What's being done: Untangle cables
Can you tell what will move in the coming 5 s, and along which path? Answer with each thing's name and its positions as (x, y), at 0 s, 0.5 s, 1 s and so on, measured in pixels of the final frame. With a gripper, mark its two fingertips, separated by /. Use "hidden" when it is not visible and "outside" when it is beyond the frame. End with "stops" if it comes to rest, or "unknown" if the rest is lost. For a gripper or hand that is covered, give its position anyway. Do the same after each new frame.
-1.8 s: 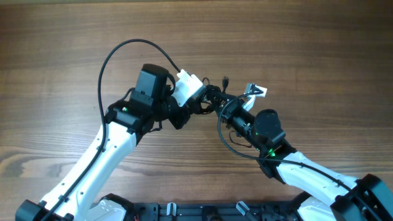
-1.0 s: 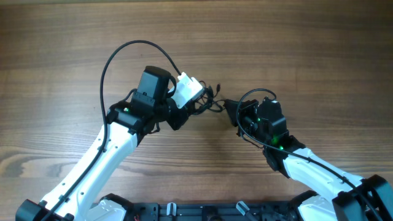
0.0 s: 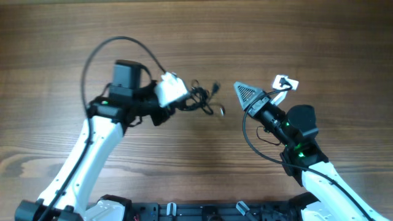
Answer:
tangled black cable bundle: (198, 100) (211, 109) (220, 120) (223, 116) (223, 119) (222, 124) (222, 126) (216, 126) (221, 128) (227, 133) (208, 120)
robot's left gripper: (184, 102)/(184, 102) (193, 106)/(193, 106) (204, 113)/(204, 114) (206, 117)/(206, 117) (205, 127)/(205, 127) (204, 121)/(204, 122) (207, 121)/(207, 121) (202, 118)/(202, 118) (210, 123)/(210, 123) (216, 128)/(216, 129) (190, 111)/(190, 111)
robot's right gripper: (234, 85)/(238, 88) (221, 101)/(224, 103) (219, 99)/(220, 100) (221, 92)/(221, 92) (250, 71)/(250, 73) (227, 98)/(228, 101) (221, 107)/(221, 110) (219, 112)/(221, 116) (220, 103)/(222, 106) (237, 78)/(238, 83) (232, 91)/(236, 95)

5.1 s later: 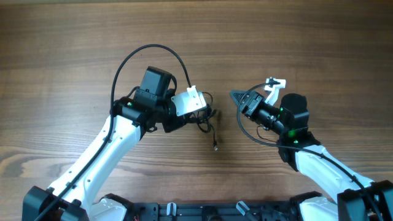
tangled black cable bundle: (205, 117) (207, 125) (208, 125) (203, 110) (195, 90) (187, 90) (186, 89) (192, 100) (195, 101) (202, 98) (203, 100)
robot's left gripper: (190, 111)/(190, 111) (195, 120)/(195, 120) (195, 120)/(195, 120) (189, 108)/(190, 108) (184, 90)/(184, 90) (171, 87)/(172, 87) (169, 83)/(169, 83) (176, 97)/(176, 97) (181, 99)/(181, 99) (189, 94)/(189, 94) (195, 97)/(195, 97)
robot's right gripper: (231, 93)/(235, 97) (219, 97)/(224, 100) (213, 106)/(213, 106) (215, 97)/(215, 97) (203, 108)/(203, 108) (204, 113)/(204, 113) (201, 113)/(201, 113) (207, 96)/(207, 96) (203, 104)/(203, 104) (196, 115)/(196, 115) (197, 107)/(197, 107)

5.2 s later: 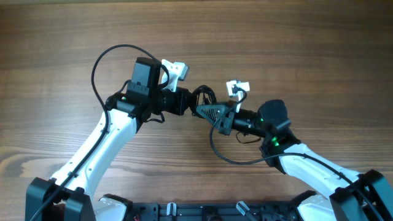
tangled black cable bundle: (204, 101) (204, 104) (207, 103) (187, 96) (189, 98) (200, 104) (189, 98) (185, 93) (189, 96) stops
robot's left gripper: (195, 98)/(195, 98) (199, 100)/(199, 100) (208, 104)/(208, 104) (185, 86)/(185, 86) (169, 80)/(169, 80) (187, 92)/(187, 92) (179, 83)/(179, 83) (184, 84)/(184, 84) (184, 84)/(185, 84) (175, 80)/(175, 80) (175, 80)/(175, 80)
robot's right gripper: (198, 109)/(198, 108) (207, 102)/(207, 102) (208, 100)/(210, 101) (209, 92)/(221, 98) (184, 113)/(202, 108) (191, 110)/(201, 108) (199, 110)/(199, 110) (208, 106)/(212, 107) (204, 111)/(213, 113) (181, 128)/(195, 122) (188, 126)/(195, 123)

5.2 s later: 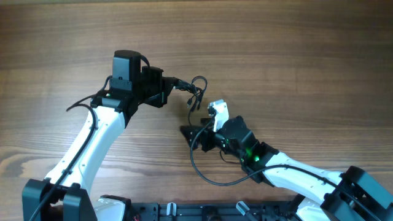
tangled black cable bundle: (191, 93) (192, 93) (194, 102) (203, 104) (213, 106) (217, 109) (217, 110) (216, 106) (213, 102) (211, 93) (181, 66)
robot's left gripper: (175, 80)/(175, 80) (175, 80)/(175, 80) (174, 89)/(174, 89) (175, 90)/(176, 90) (207, 105)/(207, 105) (215, 104)/(215, 104) (209, 99)/(210, 99) (201, 93)/(201, 93) (198, 91)/(198, 91) (204, 83)/(204, 82) (169, 47)/(169, 47)
robot's right gripper: (181, 128)/(201, 120) (195, 126)/(210, 143) (202, 127)/(203, 130) (219, 107)/(219, 107) (231, 96)/(232, 96) (227, 88)/(227, 88) (222, 82)/(237, 95) (206, 126)/(224, 116) (190, 128)/(213, 110) (193, 130)/(210, 117) (201, 135)/(219, 125)

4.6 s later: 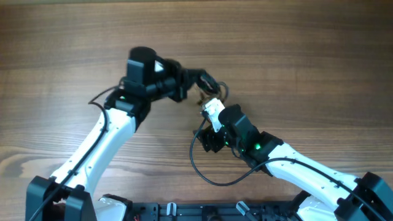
tangled black cable bundle: (211, 89) (182, 67) (189, 72) (195, 82) (208, 93) (211, 89) (203, 92) (200, 95) (199, 98) (194, 96) (189, 91)
robot's left gripper: (200, 70)/(200, 70) (170, 48)/(170, 48) (184, 68)/(184, 68) (192, 71)/(192, 71) (203, 72)/(203, 71) (179, 69)/(182, 60) (178, 81)/(182, 79) (180, 80)/(184, 83) (184, 84)/(187, 87) (187, 78)/(187, 78) (178, 70)/(178, 70)
robot's right gripper: (195, 134)/(211, 121) (202, 131)/(226, 122) (202, 105)/(223, 99) (187, 106)/(209, 82) (202, 83)/(204, 82) (216, 74)/(217, 74) (209, 77)/(209, 77) (204, 84)/(205, 84) (199, 89)/(199, 89) (196, 101)/(202, 101) (192, 97)/(198, 86)

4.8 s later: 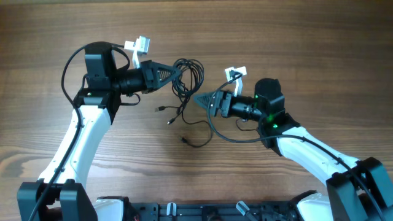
tangled black cable bundle: (187, 90) (192, 92) (197, 95) (202, 95) (205, 94) (205, 95) (205, 95) (206, 95) (205, 96) (200, 100) (201, 101)
robot's left gripper: (179, 72)/(179, 72) (181, 74)/(181, 74) (194, 83)/(196, 87) (185, 83)/(190, 77) (192, 81)/(200, 77) (193, 89)/(202, 84) (199, 84)/(208, 80) (202, 82)/(208, 79) (202, 76)/(202, 76) (142, 41)/(142, 41) (175, 80)/(182, 71)
robot's right gripper: (193, 97)/(203, 96) (194, 90)/(209, 81) (204, 83)/(204, 83) (211, 82)/(212, 82) (211, 84)/(212, 84) (211, 84)/(211, 84) (209, 84)/(210, 84) (207, 86)/(207, 86) (207, 89)/(207, 89) (211, 95)/(211, 95) (209, 92)/(210, 92)

